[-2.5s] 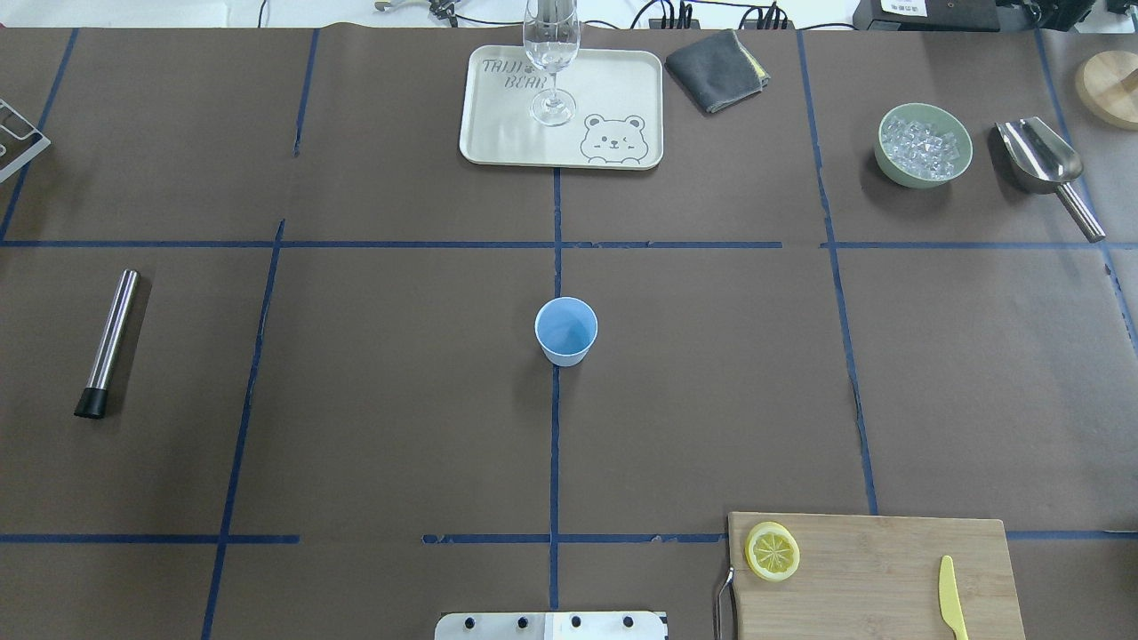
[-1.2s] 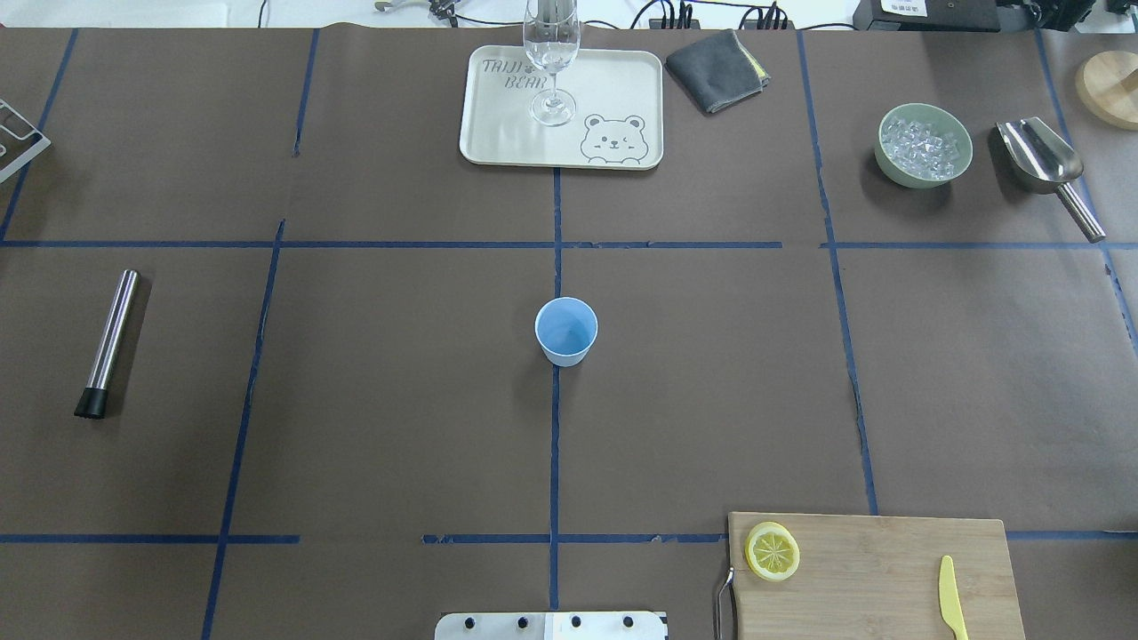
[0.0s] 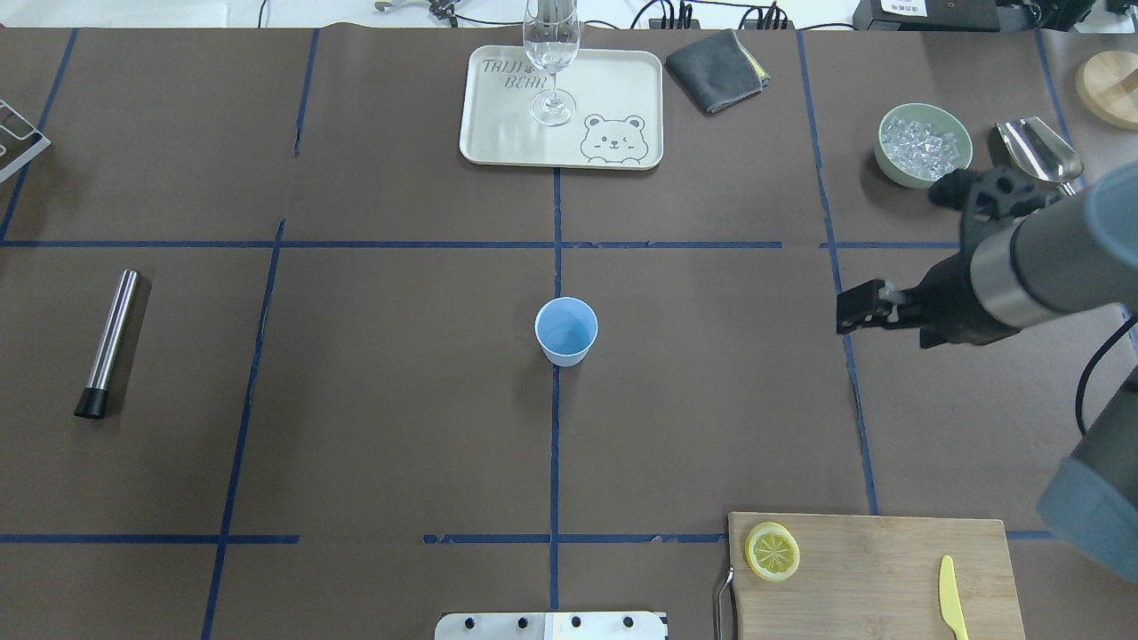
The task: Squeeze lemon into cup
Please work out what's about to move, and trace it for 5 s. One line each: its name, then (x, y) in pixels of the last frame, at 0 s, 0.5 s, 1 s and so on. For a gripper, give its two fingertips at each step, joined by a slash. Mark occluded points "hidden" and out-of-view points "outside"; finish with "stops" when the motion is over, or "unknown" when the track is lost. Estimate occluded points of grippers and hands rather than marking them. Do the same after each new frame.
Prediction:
robot's right gripper: (839, 327)/(915, 339) (748, 456)/(826, 468) (734, 536)/(809, 544) (734, 539)/(805, 546) (743, 542)/(814, 548) (739, 547)/(810, 553) (738, 553)/(806, 558) (746, 553)/(796, 557) (748, 549)/(795, 553) (750, 546)/(793, 550) (752, 539)/(794, 544)

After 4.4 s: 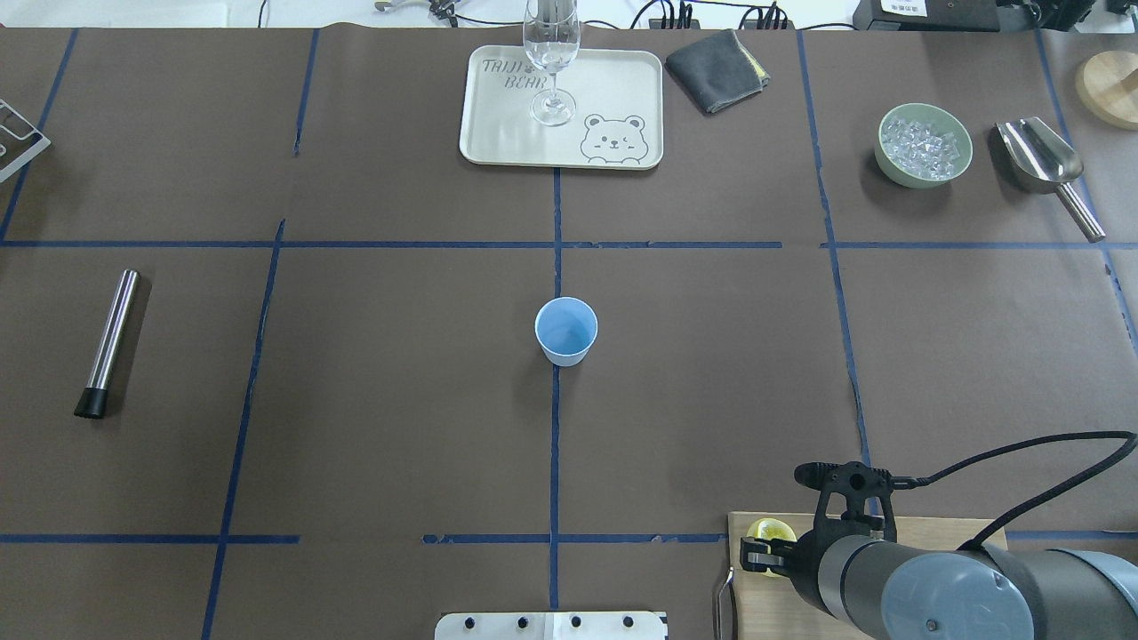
lemon slice: (772, 544) (771, 533) (770, 523) (728, 478) (645, 399) (562, 320) (563, 322) (564, 324) (564, 333) stops
robot's right gripper: (750, 546)/(793, 550) (752, 540)/(794, 544) (752, 528)/(795, 534) (682, 455)/(727, 464) (603, 365)/(647, 374) (538, 316)/(579, 325) (528, 310)/(569, 319) (536, 317)/(578, 326) (533, 316)/(585, 327) (535, 288)/(606, 305) (642, 236)/(716, 243)

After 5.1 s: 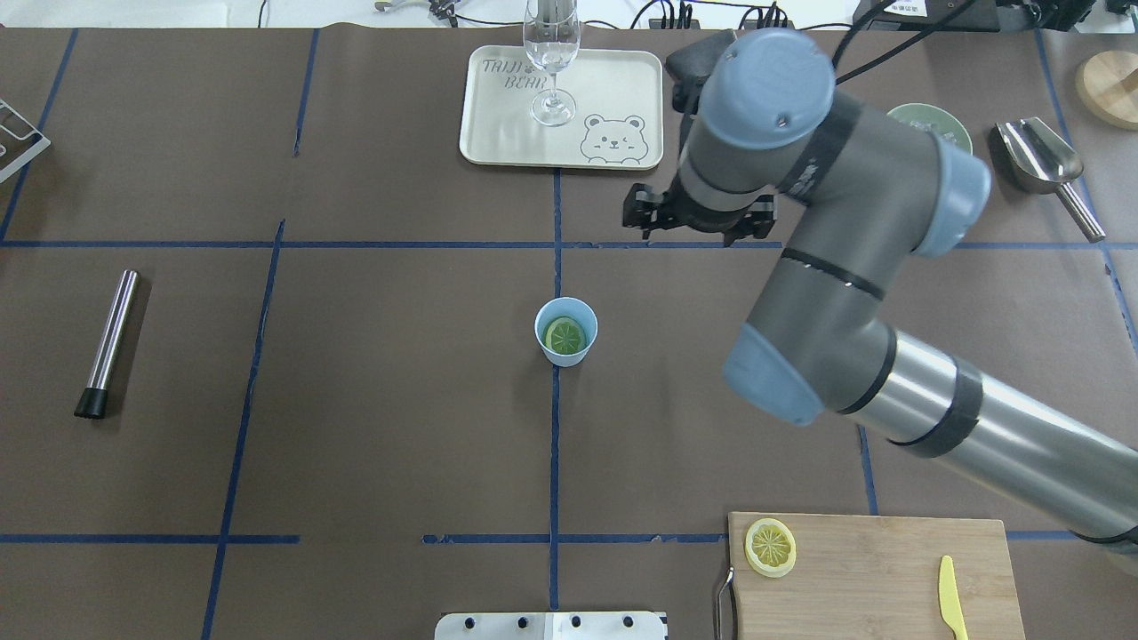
robot's left gripper: outside outside outside/(48, 218) (8, 247)/(74, 260) (35, 272)/(102, 278) (62, 294)/(126, 298) (83, 311)/(145, 317) (84, 314)/(143, 320) (87, 317)/(140, 323) (99, 321)/(133, 324) (108, 308)/(127, 311)
robot's right gripper: (682, 223)/(756, 226) (871, 172)/(944, 163) (1065, 172)/(1134, 159) (1118, 177)/outside outside outside outside outside outside outside outside

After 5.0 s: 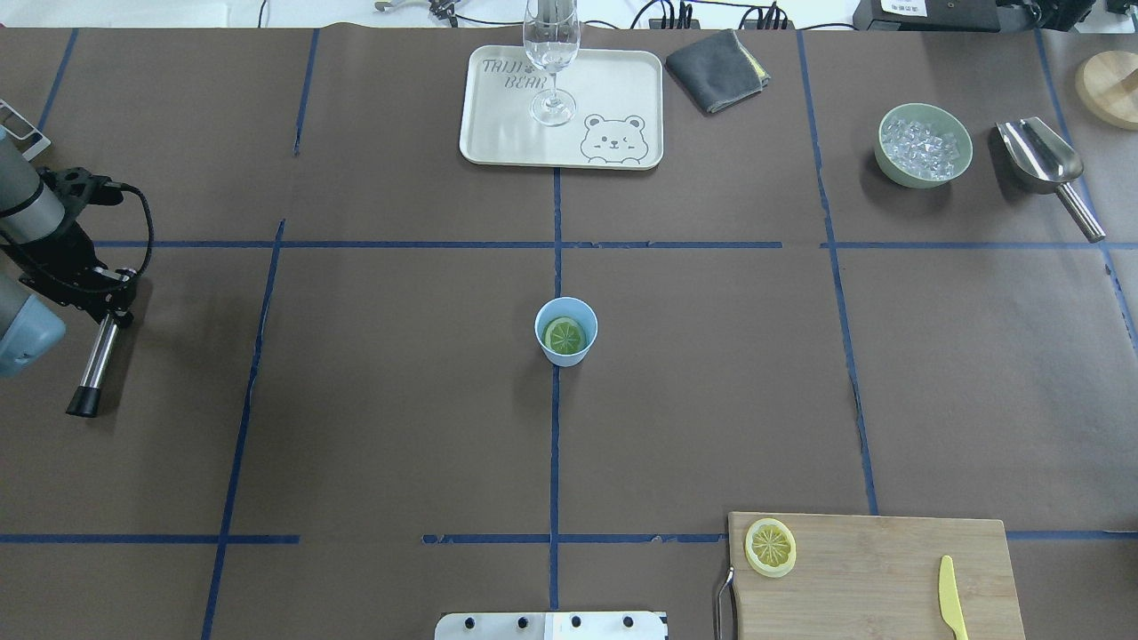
steel muddler with black tip: (103, 343) (84, 247) (83, 125) (112, 73) (257, 88) (369, 127) (450, 168) (489, 207) (514, 247) (530, 263) (542, 269)
robot's left gripper: (108, 309)/(127, 311) (83, 227)/(105, 231) (80, 90)/(105, 98) (123, 24)/(149, 37) (272, 59)/(298, 70) (386, 127)/(412, 134) (442, 130)/(467, 136) (479, 179)/(506, 184) (494, 227)/(522, 232) (523, 241)/(550, 245) (534, 244)/(560, 249)

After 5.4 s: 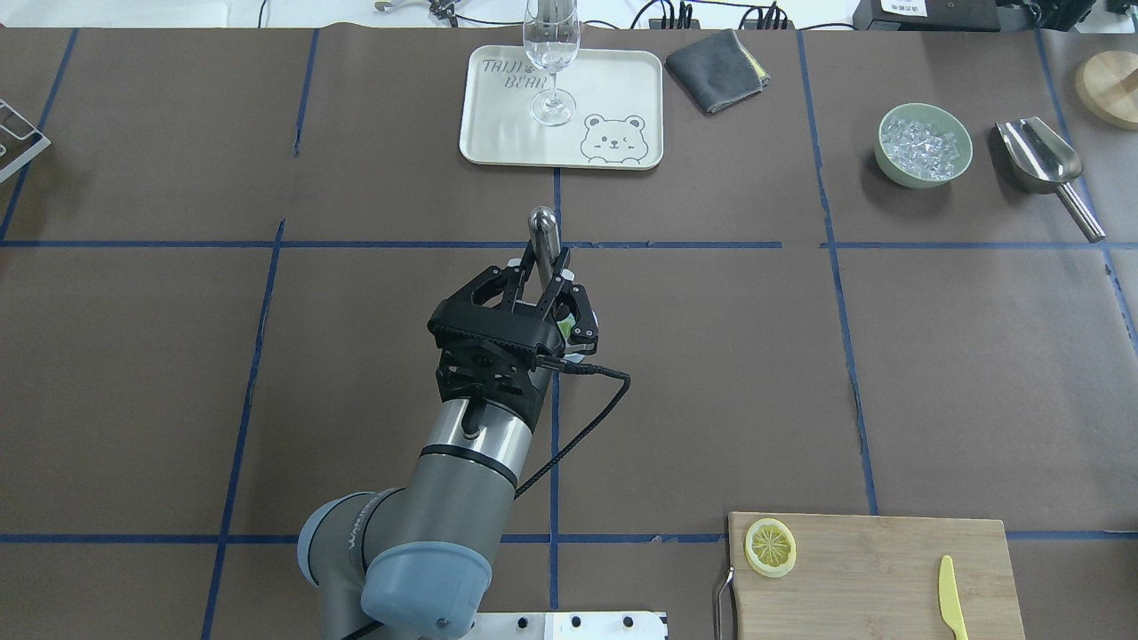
steel muddler with black tip: (553, 274) (556, 277) (560, 280) (564, 284) (567, 290) (565, 296) (564, 296) (570, 291) (577, 254) (544, 200) (468, 193)
robot's left gripper: (538, 244)/(565, 250) (546, 250)/(571, 256) (547, 250)/(572, 257) (553, 256)/(578, 262) (561, 268)/(584, 275) (557, 275)/(580, 282) (557, 276)/(579, 283) (570, 261)/(593, 269) (575, 228)/(600, 238) (545, 171)/(570, 181) (462, 156)/(485, 170)

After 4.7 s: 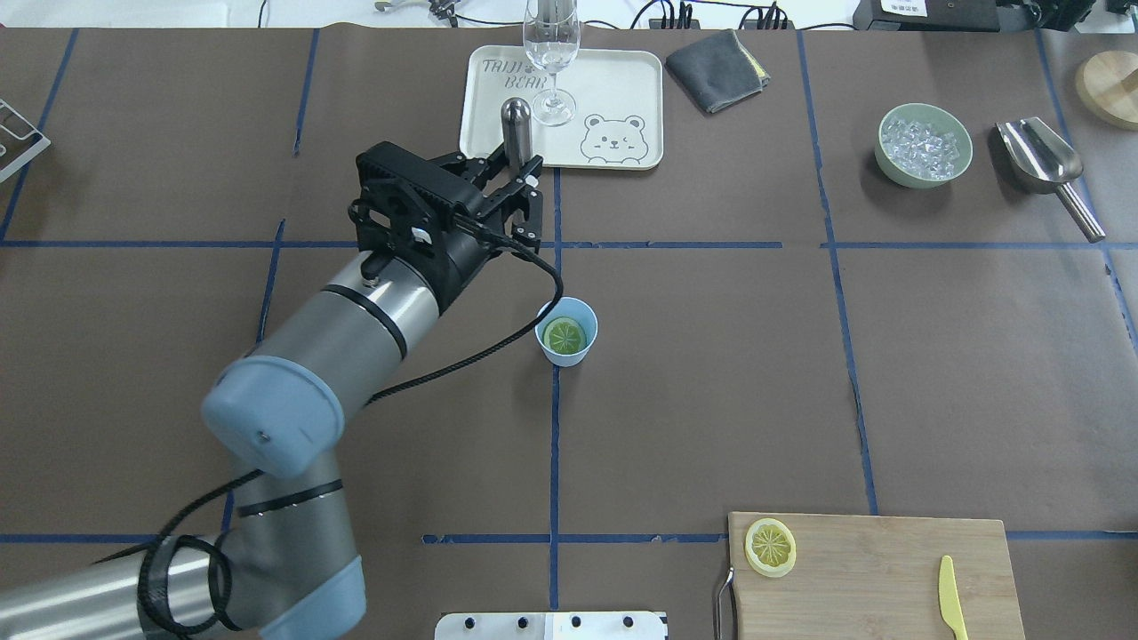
steel muddler with black tip: (521, 174) (428, 208) (345, 247) (262, 296) (187, 323) (147, 322) (132, 336) (138, 344) (152, 348) stops
robot's left gripper: (513, 149)/(537, 162) (427, 178)/(448, 193) (352, 211)/(373, 227) (267, 267)/(288, 279) (188, 286)/(211, 295) (145, 296)/(169, 301) (125, 314)/(149, 317) (137, 319)/(159, 322) (137, 317)/(167, 322) (110, 297)/(183, 308) (47, 208)/(125, 221)

